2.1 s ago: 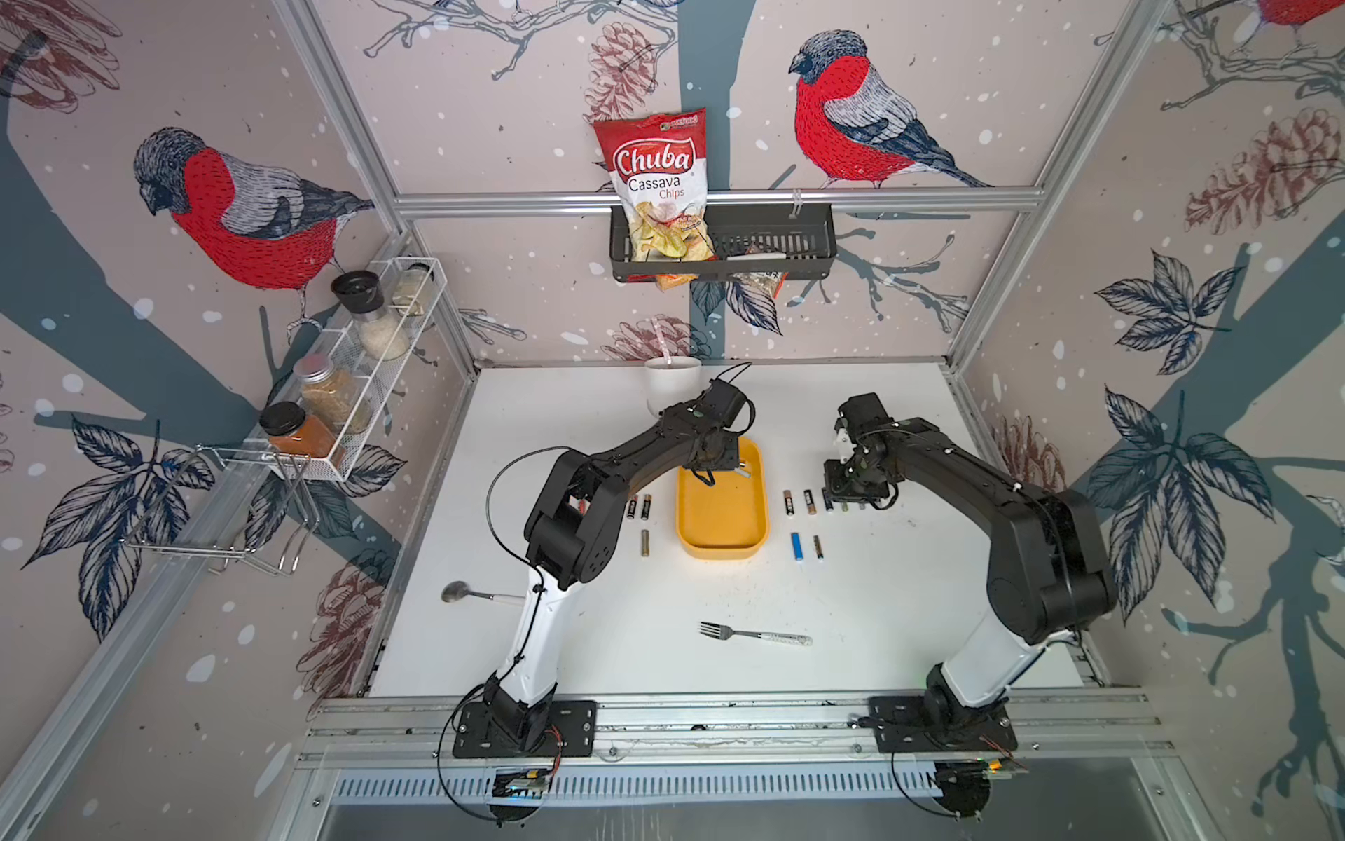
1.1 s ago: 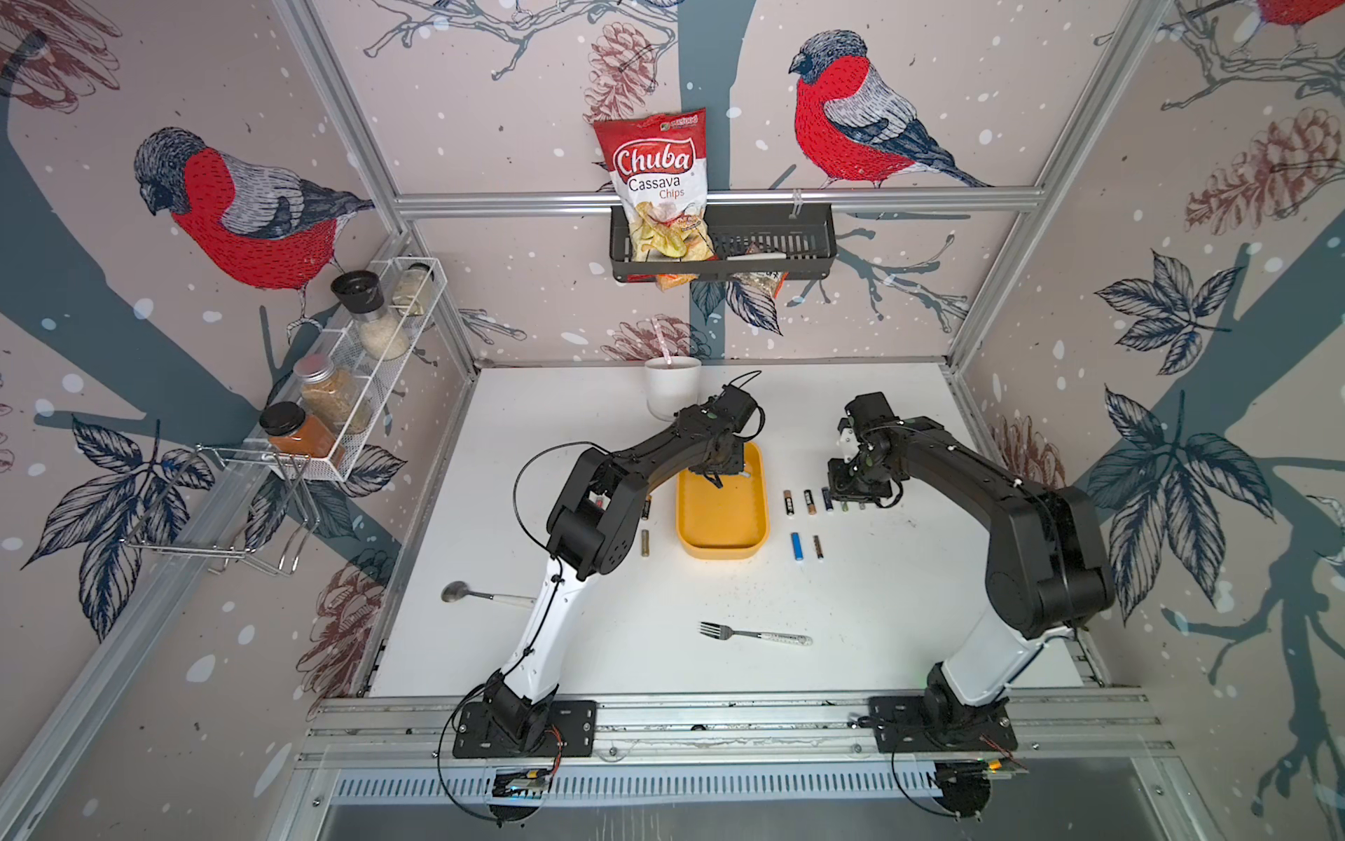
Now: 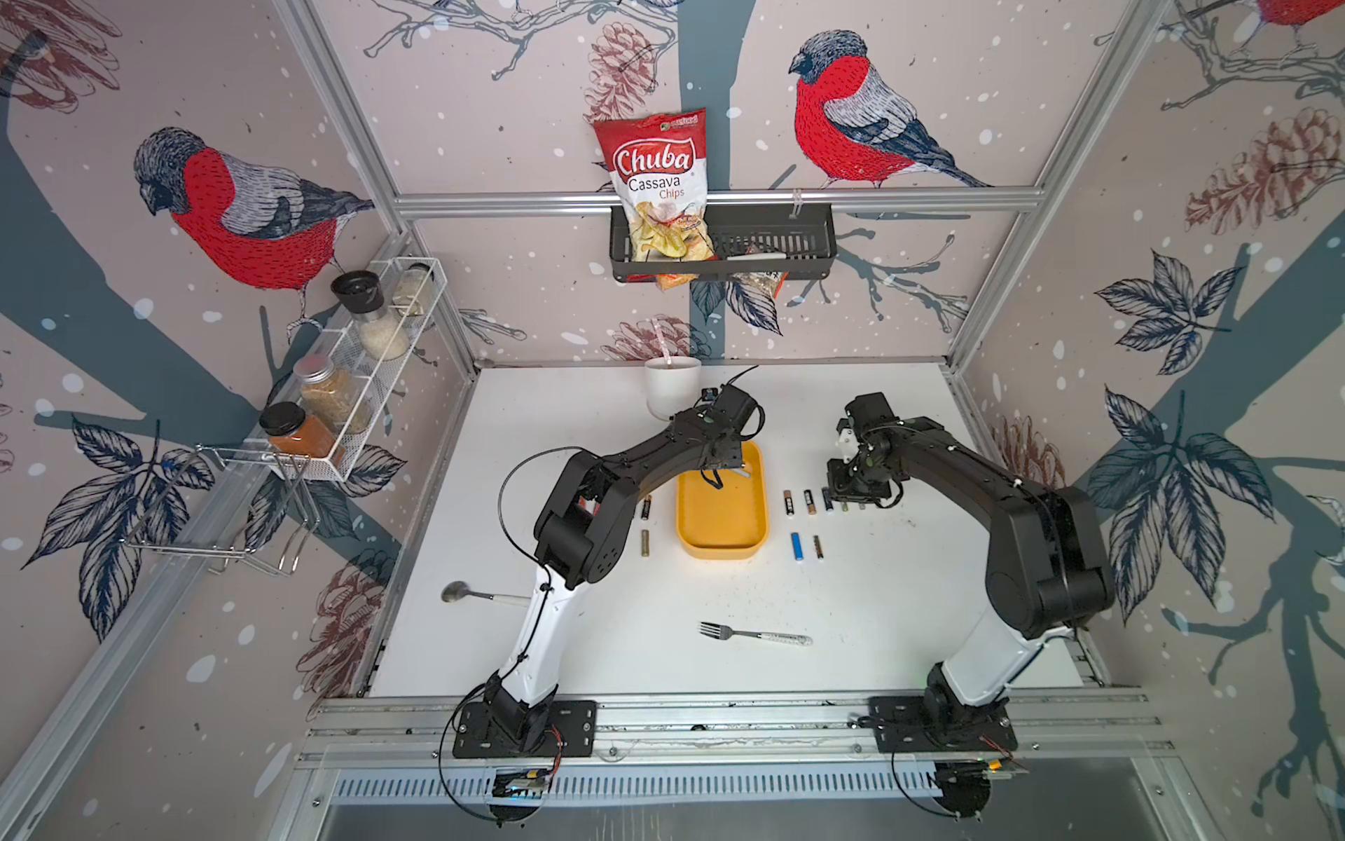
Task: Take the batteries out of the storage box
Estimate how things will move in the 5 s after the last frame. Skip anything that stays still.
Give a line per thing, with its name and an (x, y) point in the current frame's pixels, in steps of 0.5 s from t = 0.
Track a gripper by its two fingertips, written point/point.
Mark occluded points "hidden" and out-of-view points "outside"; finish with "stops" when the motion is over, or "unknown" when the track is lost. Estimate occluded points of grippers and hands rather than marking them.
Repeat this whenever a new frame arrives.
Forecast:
robot's left gripper: (702, 455)/(727, 454) (701, 460)/(725, 458) (706, 467)/(722, 466) (713, 470)/(721, 470) (714, 473)/(721, 473) (713, 469)/(720, 469) (702, 469)/(709, 468) (670, 481)/(678, 480) (629, 522)/(637, 521) (624, 542)/(632, 541) (626, 545)/(634, 544)
robot's right gripper: (830, 497)/(843, 497) (830, 497)/(843, 497) (830, 496)/(843, 497) (829, 495)/(842, 496) (827, 492)/(840, 492) (823, 486)/(836, 487) (820, 476)/(833, 476) stops

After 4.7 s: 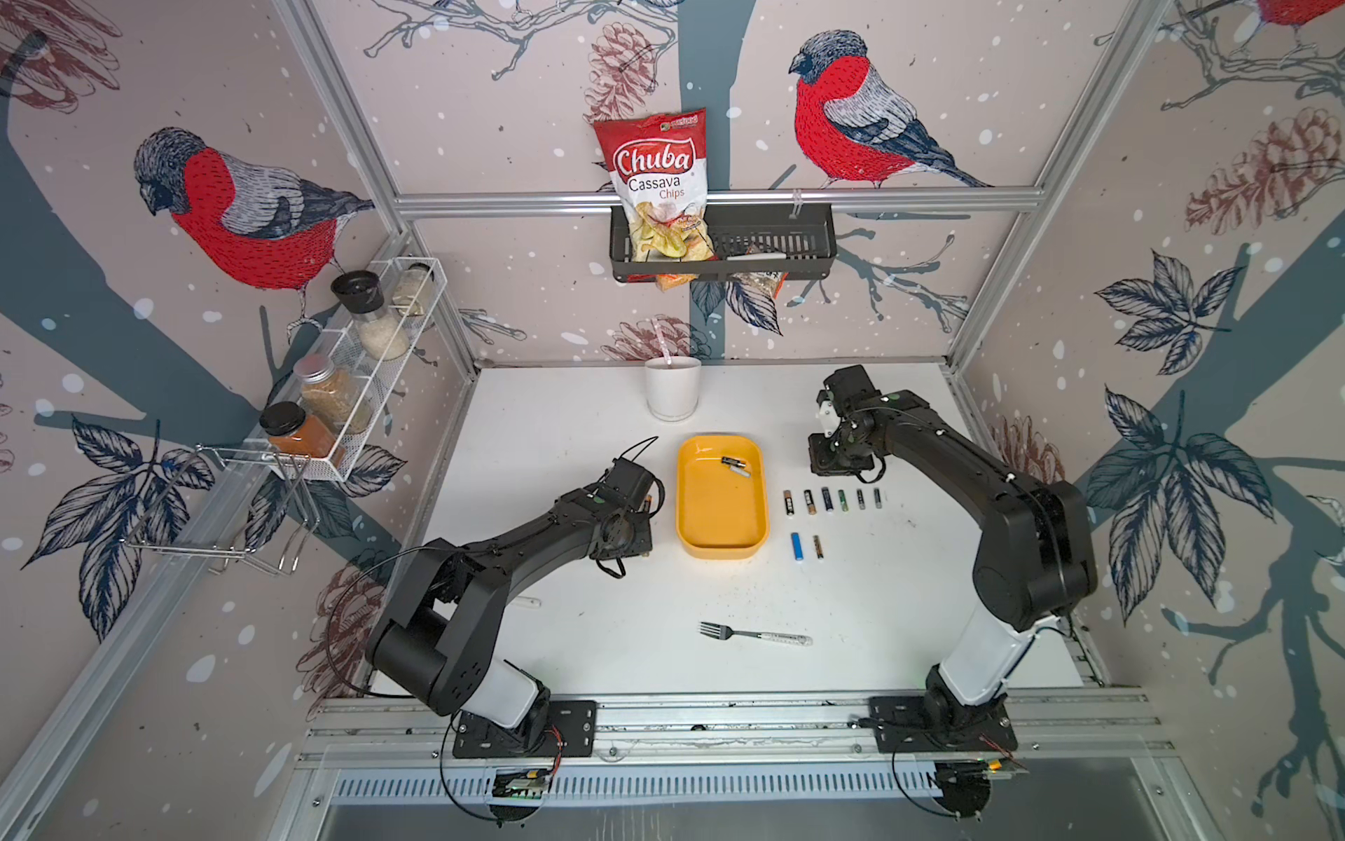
robot's right gripper: (812, 469)/(825, 469) (813, 469)/(826, 469) (813, 471)/(827, 471) (813, 471)/(827, 471) (813, 471)/(827, 471) (813, 471)/(827, 471) (783, 453)/(797, 450) (735, 464)/(747, 459) (732, 473)/(743, 467) stops

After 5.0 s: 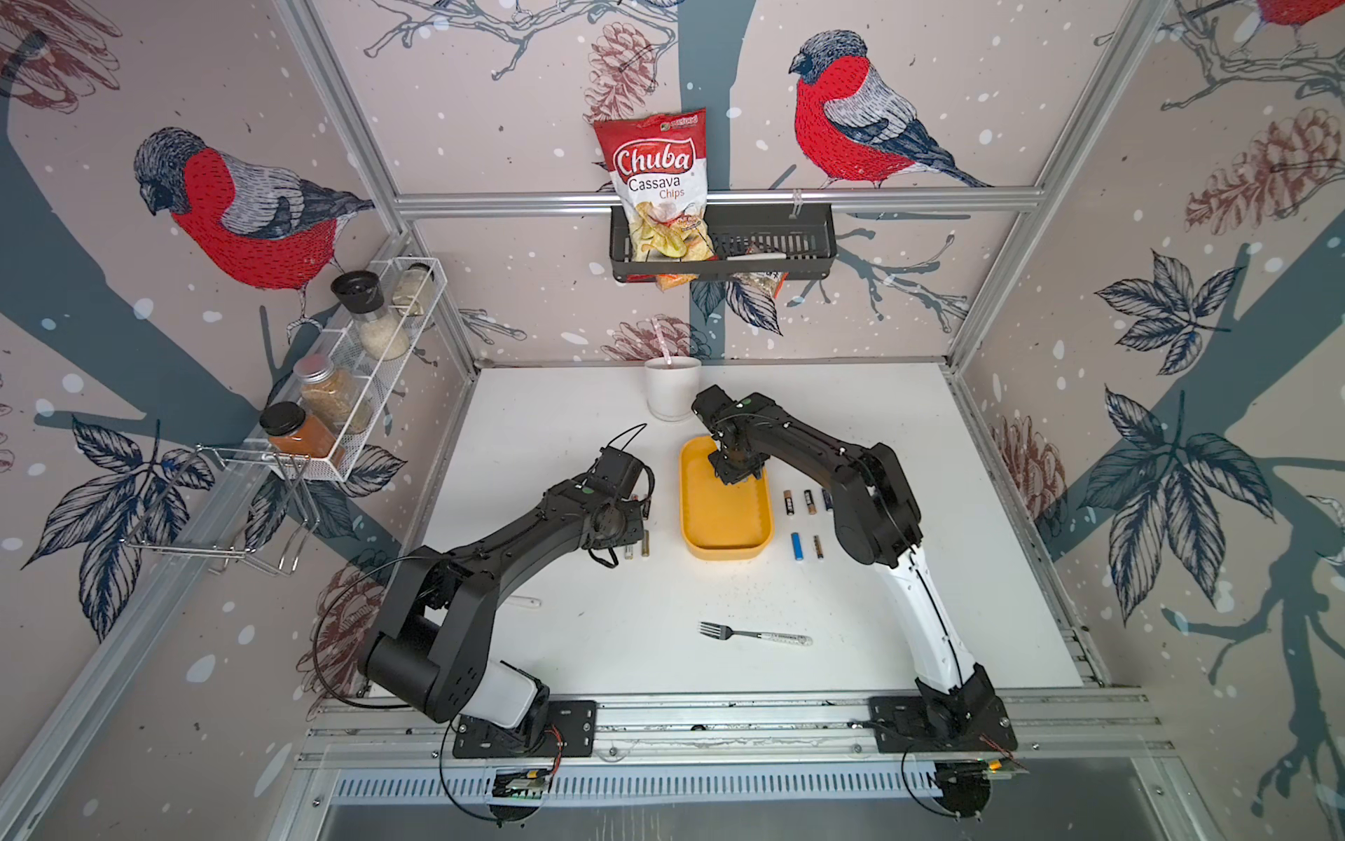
robot's left gripper: (615, 532)/(628, 530) (615, 532)/(628, 530) (615, 532)/(628, 530) (615, 531)/(629, 529) (620, 524)/(633, 522) (622, 524)/(636, 522) (622, 524)/(636, 522) (623, 524)/(636, 522) (623, 524)/(636, 522) (624, 519)/(638, 517) (634, 493)/(649, 492)
robot's right gripper: (734, 476)/(745, 469) (729, 482)/(737, 477) (725, 486)/(731, 483) (730, 470)/(737, 468) (785, 477)/(793, 475) (829, 526)/(837, 526) (834, 541)/(842, 541) (834, 545)/(841, 545) (832, 548)/(842, 548) (832, 544)/(843, 544) (828, 523)/(840, 523)

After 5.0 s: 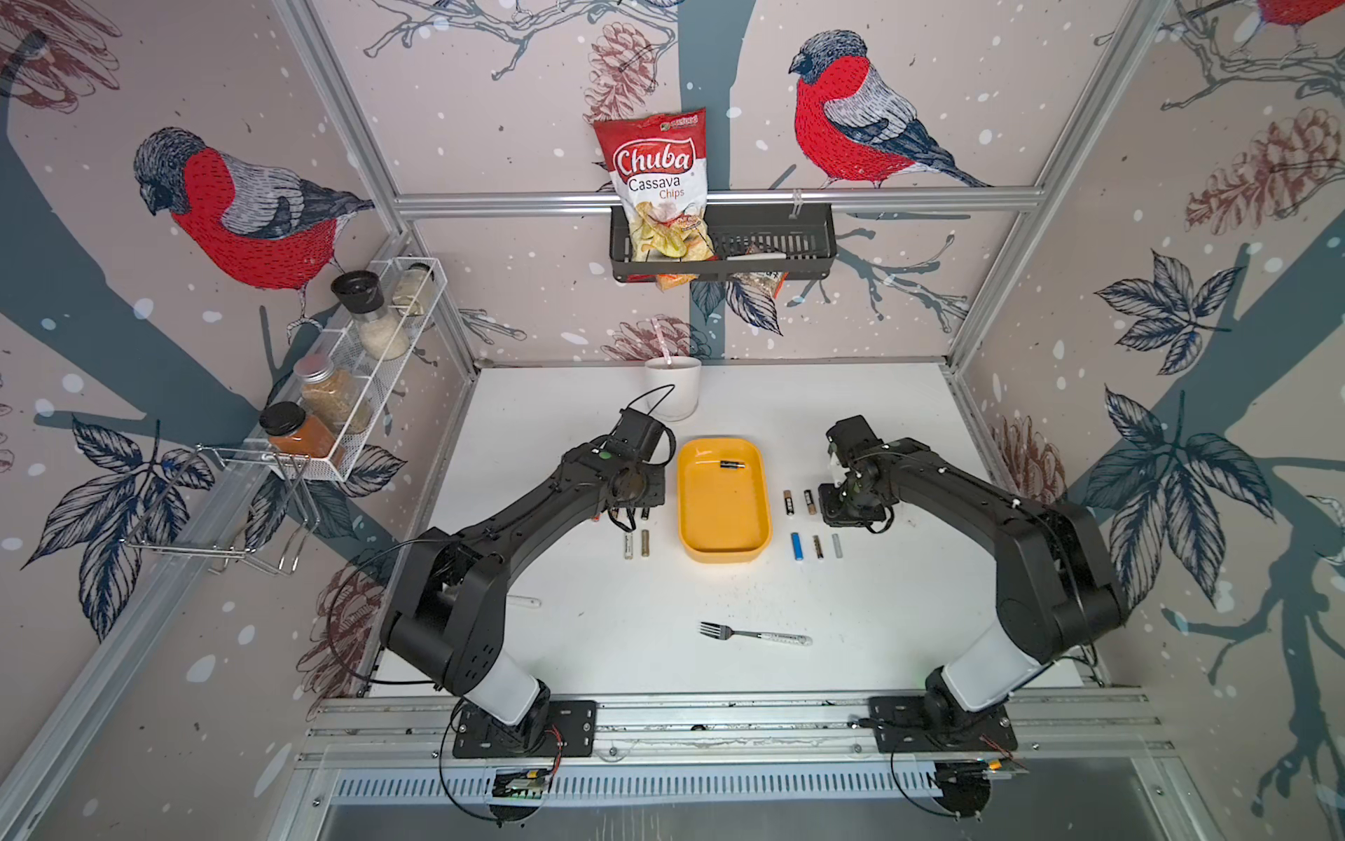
robot's left gripper: (638, 491)/(653, 490) (695, 466)/(709, 470) (726, 458)/(738, 464) (732, 456)/(743, 464) (731, 462)/(743, 469) (731, 467)/(739, 473) (729, 465)/(735, 469) (728, 462)/(735, 465) (715, 467)/(722, 469) (687, 477)/(695, 479) (640, 492)/(648, 493)

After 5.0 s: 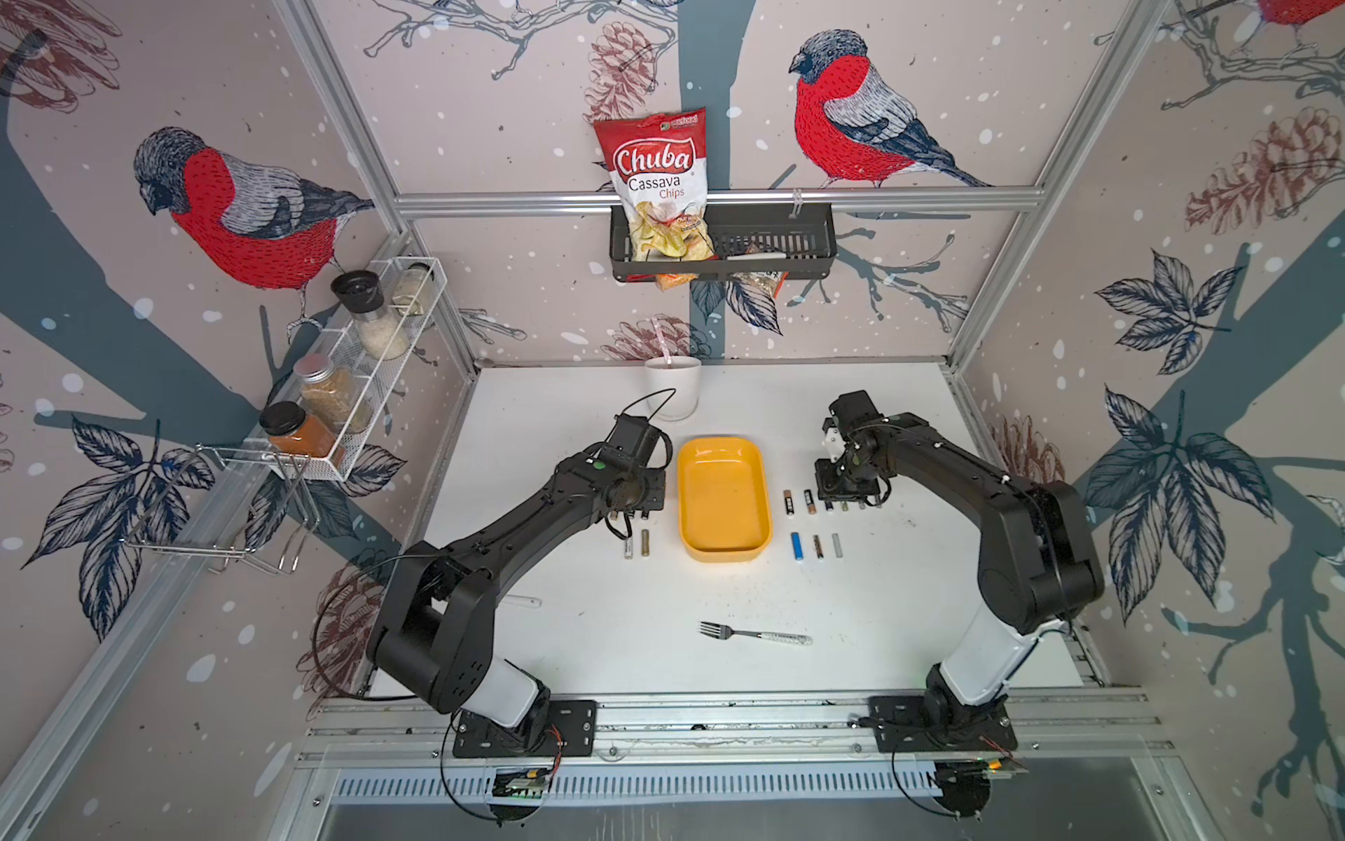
robot's left gripper: (644, 490)/(652, 490) (604, 531)/(613, 530) (606, 537)/(614, 536) (606, 542)/(614, 541) (608, 542)/(616, 541) (609, 542)/(617, 540) (607, 545)/(618, 543) (606, 547)/(619, 545) (595, 526)/(629, 520) (523, 478)/(577, 466) (496, 496)/(548, 481)
robot's right gripper: (819, 497)/(832, 497) (815, 499)/(827, 498) (813, 498)/(826, 498) (814, 498)/(826, 497) (814, 497)/(826, 497) (814, 497)/(826, 496) (813, 498)/(826, 497) (813, 499)/(826, 498) (805, 494)/(832, 492) (842, 440)/(897, 446) (887, 457)/(942, 474)

